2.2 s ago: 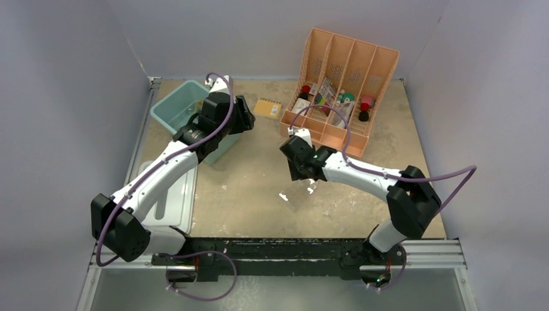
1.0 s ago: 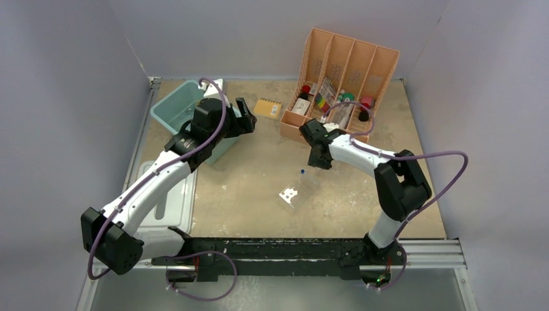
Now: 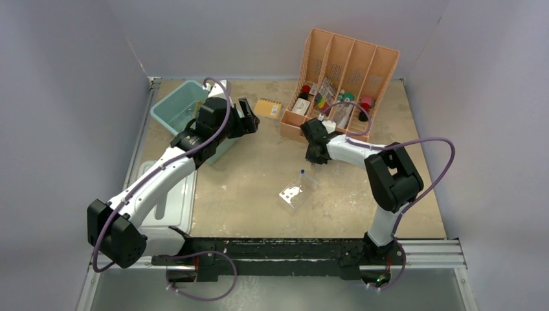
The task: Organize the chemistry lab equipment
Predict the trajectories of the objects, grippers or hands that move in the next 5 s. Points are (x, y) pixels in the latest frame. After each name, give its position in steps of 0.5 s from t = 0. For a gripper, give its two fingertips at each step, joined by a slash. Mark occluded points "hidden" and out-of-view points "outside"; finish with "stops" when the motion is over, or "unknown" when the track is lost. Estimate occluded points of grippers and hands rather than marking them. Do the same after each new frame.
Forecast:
blue-capped test tube: (317, 163) (303, 134) (294, 128) (293, 127) (293, 127) (294, 126) (293, 130) (293, 133) hidden hidden (311, 180)
robot's left gripper: (238, 124)/(258, 120) (255, 131)/(271, 125) (283, 128)/(290, 126) (290, 130)/(296, 129) (293, 129)/(295, 129) (292, 133)/(293, 133) (290, 138)/(291, 139) (288, 140)/(289, 141) (266, 130)/(278, 134) (262, 130)/(274, 130) (256, 132)/(269, 131)
robot's right gripper: (313, 160)/(314, 160) (304, 128)/(305, 129) (296, 120)/(297, 120) (292, 118)/(293, 119) (291, 121)/(292, 122) (292, 112)/(303, 117) (296, 124)/(299, 125) (298, 125)/(299, 126) (322, 126)/(323, 126) (317, 158)/(319, 157) (311, 166)/(312, 166)

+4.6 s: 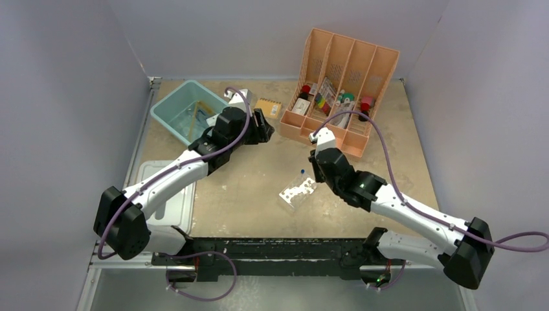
robot's right gripper: (315, 163)/(316, 162) (310, 167)/(311, 167) (306, 171)/(307, 170) (306, 173)/(307, 172) (300, 176)/(311, 171) (295, 165)/(310, 160) (295, 174)/(309, 167) (301, 171)/(311, 166) (299, 168)/(311, 163) (297, 167)/(308, 163) (300, 173)/(306, 171)

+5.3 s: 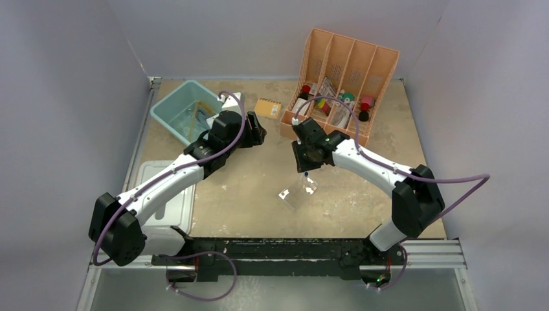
blue-capped test tube: hidden hidden hidden (324, 160) (324, 160) (322, 152) (312, 134) (306, 124) (306, 128) (307, 132) (307, 135)
robot's left gripper: (252, 132)/(265, 131) (252, 132)/(265, 131) (251, 132)/(264, 131) (252, 133)/(266, 132) (254, 134)/(267, 133) (261, 133)/(274, 132) (294, 125)/(305, 125) (304, 123)/(308, 124) (307, 123)/(308, 124) (303, 136)/(304, 138) (303, 140)/(303, 142)
robot's right gripper: (299, 170)/(304, 169) (297, 171)/(306, 168) (321, 146)/(329, 147) (322, 157)/(331, 158) (321, 158)/(323, 158) (318, 141)/(320, 141) (308, 111)/(309, 111) (304, 111)/(305, 112) (302, 111)/(312, 114) (309, 127)/(314, 128) (311, 127)/(312, 128)

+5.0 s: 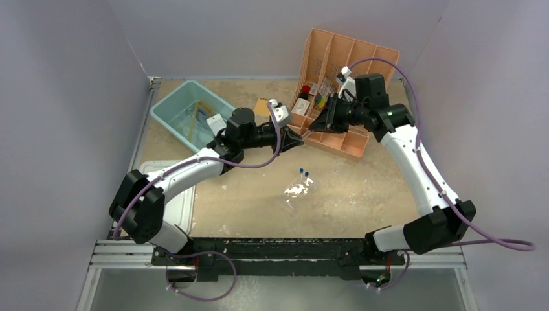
blue-capped test tube: (307, 135) hidden hidden hidden hidden (311, 183) stops
robot's left gripper: (303, 140)/(303, 142) (291, 128)/(297, 134) (275, 127)/(283, 129) (272, 129)/(279, 130) (269, 131)/(277, 131) (268, 132)/(276, 133) (268, 133)/(275, 134) (261, 132)/(270, 132) (210, 160)/(217, 156) (182, 192)/(196, 179) (189, 192)/(196, 184)
robot's right gripper: (310, 127)/(312, 128) (327, 130)/(329, 130) (323, 158)/(324, 157) (313, 171)/(314, 170) (310, 174)/(312, 174) (310, 176)/(312, 175) (306, 178)/(313, 175) (300, 169)/(312, 165) (286, 160)/(299, 155) (279, 159)/(292, 154) (282, 155)/(295, 150)

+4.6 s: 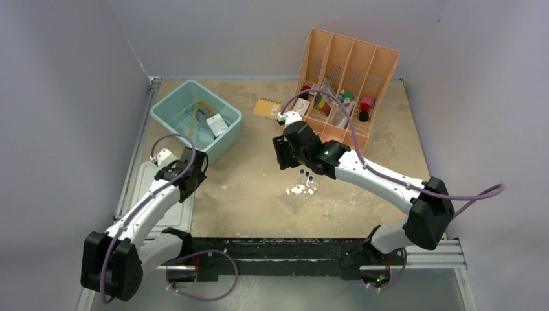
white bin lid: (164, 197) (166, 197) (172, 197) (173, 198) (173, 197) (172, 197) (171, 195) (172, 198) (173, 190) (174, 181) (175, 176)
robot's left gripper: (182, 193)/(195, 179) (190, 191)/(195, 185) (192, 179)/(193, 178) (194, 184)/(201, 177) (198, 189)/(206, 182) (196, 196)/(202, 191) (196, 187)/(197, 186) (194, 182)/(195, 181) (193, 170)/(194, 169) (189, 160)/(190, 158) (187, 156)/(188, 154)
robot's right gripper: (279, 159)/(292, 154) (283, 154)/(296, 149) (285, 152)/(298, 147) (286, 153)/(299, 147) (286, 153)/(299, 148) (285, 152)/(298, 147) (282, 153)/(294, 148) (247, 156)/(260, 149) (217, 176)/(228, 171) (208, 179)/(214, 177) (199, 176)/(204, 175)

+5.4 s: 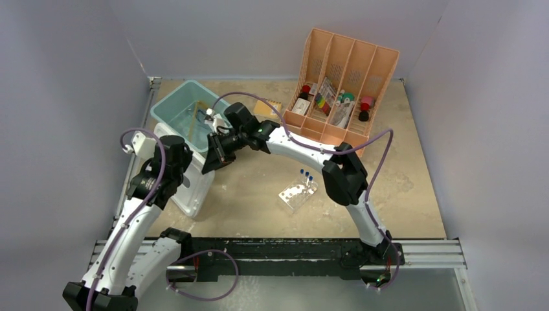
white bin lid: (178, 170) (173, 134) (192, 105) (200, 108) (205, 111) (208, 111) (208, 111) (203, 114) (199, 118) stops
robot's left gripper: (184, 152)/(185, 150) (160, 128)/(168, 115) (166, 107)/(182, 92) (160, 122)/(173, 107) (165, 139)/(178, 122) (169, 136)/(182, 119) (173, 137)/(186, 120) (169, 140)/(180, 125) (163, 139)/(171, 128) (160, 138)/(171, 126) (159, 136)/(170, 125)
robot's right gripper: (203, 174)/(204, 174) (202, 147)/(203, 147) (231, 105)/(231, 106) (233, 115)/(234, 116) (236, 113)/(240, 119) (241, 119)/(251, 124) (244, 118)/(251, 119) (239, 118)/(245, 118) (236, 119)/(247, 118) (244, 118)/(254, 115) (235, 140)/(240, 137)

